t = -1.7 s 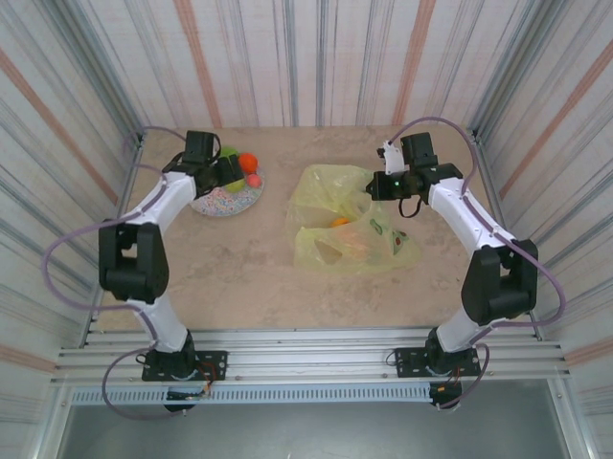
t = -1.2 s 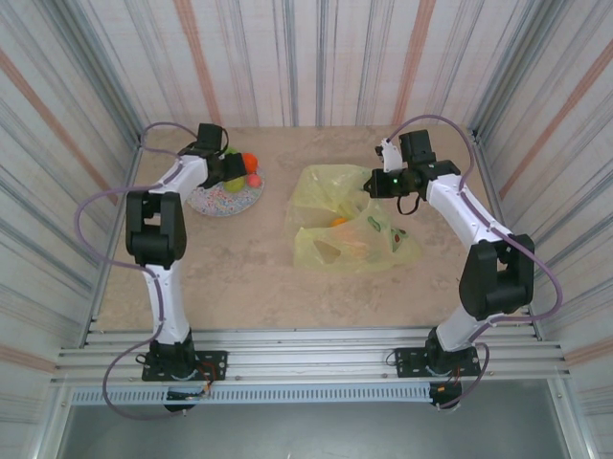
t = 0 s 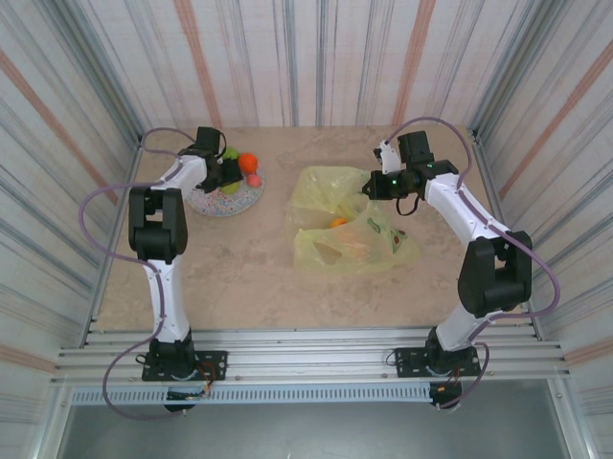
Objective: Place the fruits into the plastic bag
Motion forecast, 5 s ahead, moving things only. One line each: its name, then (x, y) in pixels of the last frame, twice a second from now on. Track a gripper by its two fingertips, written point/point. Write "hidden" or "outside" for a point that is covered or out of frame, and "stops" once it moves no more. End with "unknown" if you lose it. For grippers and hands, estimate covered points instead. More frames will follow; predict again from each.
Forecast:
yellow-green pear: (230, 184) (255, 192) (279, 200) (308, 207) (343, 214) (351, 213) (356, 212) (359, 213) (359, 218) (357, 225) (355, 227)
yellow plastic bag: (346, 222) (346, 224) (346, 226) (347, 225) (349, 219) (351, 217) (351, 218) (351, 221) (357, 225) (365, 230) (363, 232)
robot's left gripper: (217, 185)/(239, 177) (219, 188)/(236, 181) (229, 188)/(246, 181) (309, 213)/(325, 214) (340, 218)/(358, 218) (347, 215)/(369, 212) (354, 221)/(376, 222) (322, 197)/(346, 200) (296, 197)/(323, 203) (347, 246)/(364, 256) (314, 212)/(336, 222)

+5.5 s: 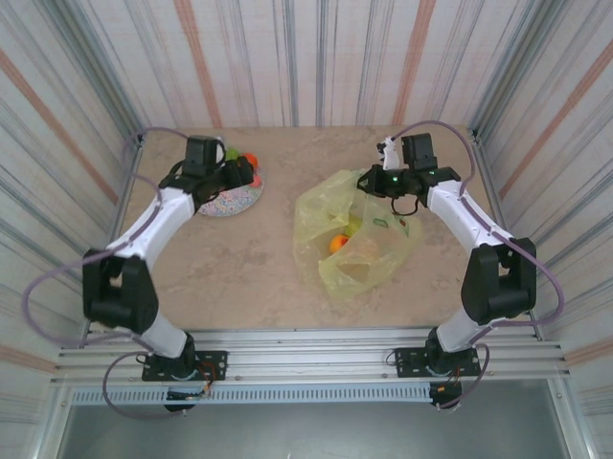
yellow-green pear: (351, 227) (351, 227) (351, 227) (351, 227) (351, 227) (351, 227) (351, 227) hidden hidden (357, 212) (357, 212)
small pink peach: (254, 181) hidden hidden hidden hidden (320, 226) (344, 220) hidden hidden hidden hidden
yellow-orange peach: (339, 245) (339, 245) (339, 245) (339, 245) (339, 245) (339, 245) (339, 245) (338, 236) hidden (341, 229) (341, 229)
yellow plastic bag: (353, 232) (353, 232) (353, 232) (353, 232) (353, 232) (353, 232) (353, 233) (356, 228) (355, 224) stops
robot's left gripper: (224, 178)/(252, 169) (235, 181)/(260, 178) (242, 182)/(260, 180) (245, 181)/(259, 180) (242, 188)/(255, 186) (287, 211)/(299, 212) (342, 221)/(353, 223) (357, 217)/(369, 217) (359, 219)/(377, 217) (331, 204)/(350, 204) (310, 196)/(329, 202)

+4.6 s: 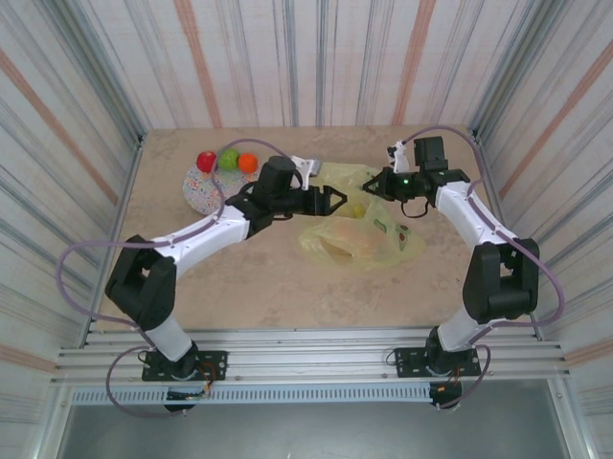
red apple: (207, 162) (207, 162) (207, 162) (207, 162) (207, 162) (207, 163) (205, 164) (225, 167) (289, 194) (339, 214) (347, 218)
robot's left gripper: (326, 199)/(345, 200) (302, 190)/(322, 198) (191, 164)/(220, 152) (179, 171)/(202, 152) (190, 169)/(209, 150) (199, 173)/(214, 155) (200, 173)/(212, 158) (193, 173)/(206, 159) (293, 199)/(310, 197) (341, 221)/(356, 223) (343, 216)/(363, 215)

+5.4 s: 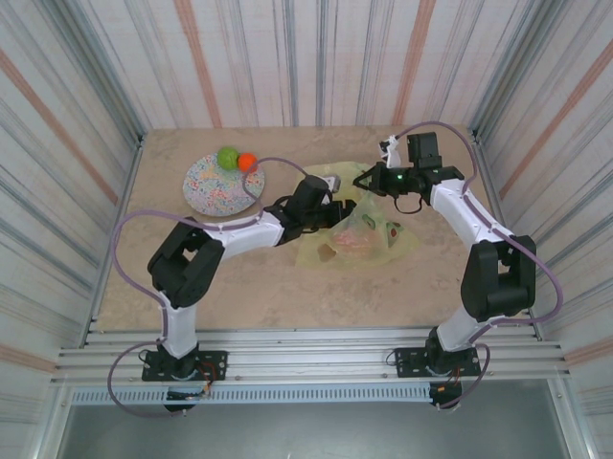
red apple: (346, 237) (318, 244) (326, 242) (326, 242) (333, 249) (346, 251) (358, 252) stops
yellow-orange peach: hidden (338, 229) (338, 229) (338, 229) (337, 226) (339, 227) (340, 228) (331, 239) stops
robot's left gripper: (338, 214)/(362, 212) (324, 206)/(347, 208) (276, 212)/(300, 210) (281, 238)/(297, 235) (309, 221)/(309, 221) (330, 201)/(330, 201) (311, 210)/(317, 208) (268, 195)/(287, 191) (217, 172)/(241, 159) (209, 153)/(234, 139) (212, 156)/(235, 143)
robot's right gripper: (355, 183)/(355, 183) (362, 184)/(362, 184) (363, 185)/(363, 185) (362, 187)/(362, 187) (368, 186)/(368, 186) (387, 179)/(387, 179) (376, 187)/(376, 187) (372, 187)/(372, 187) (369, 186)/(369, 186) stops

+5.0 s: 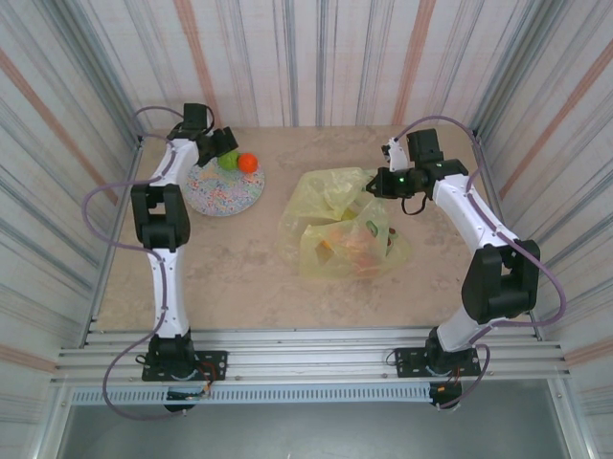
green apple: (228, 158) (228, 158) (228, 158) (228, 158) (228, 159) (224, 163) (231, 172) (287, 187) (336, 204) (345, 214) (339, 236)
robot's left gripper: (212, 156)/(235, 143) (216, 161)/(237, 148) (217, 161)/(236, 149) (217, 162)/(236, 151) (217, 164)/(236, 153) (218, 168)/(234, 158) (201, 182)/(218, 169) (289, 201)/(308, 200) (335, 214)/(352, 219) (336, 223)/(355, 225) (345, 212)/(364, 212)

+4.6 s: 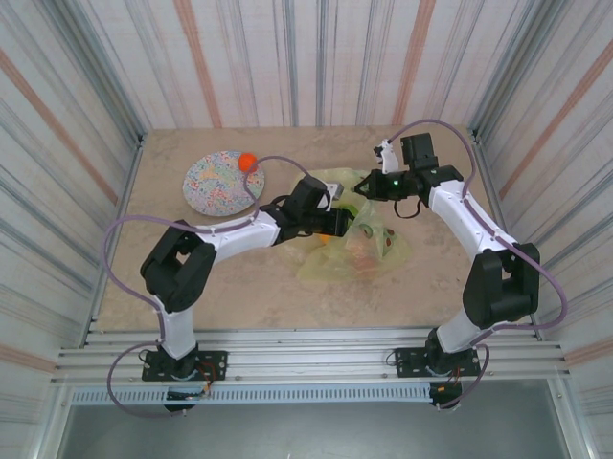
green apple: (347, 216) (337, 241) (331, 257) (329, 258) stops
robot's left gripper: (338, 222)/(357, 224) (346, 212)/(365, 212) (336, 219)/(359, 220) (313, 200)/(335, 201) (265, 181)/(293, 179) (230, 173)/(261, 168) (227, 166)/(256, 163) (235, 161)/(258, 159) (237, 164)/(254, 162) (234, 166)/(249, 163) (236, 174)/(250, 169)

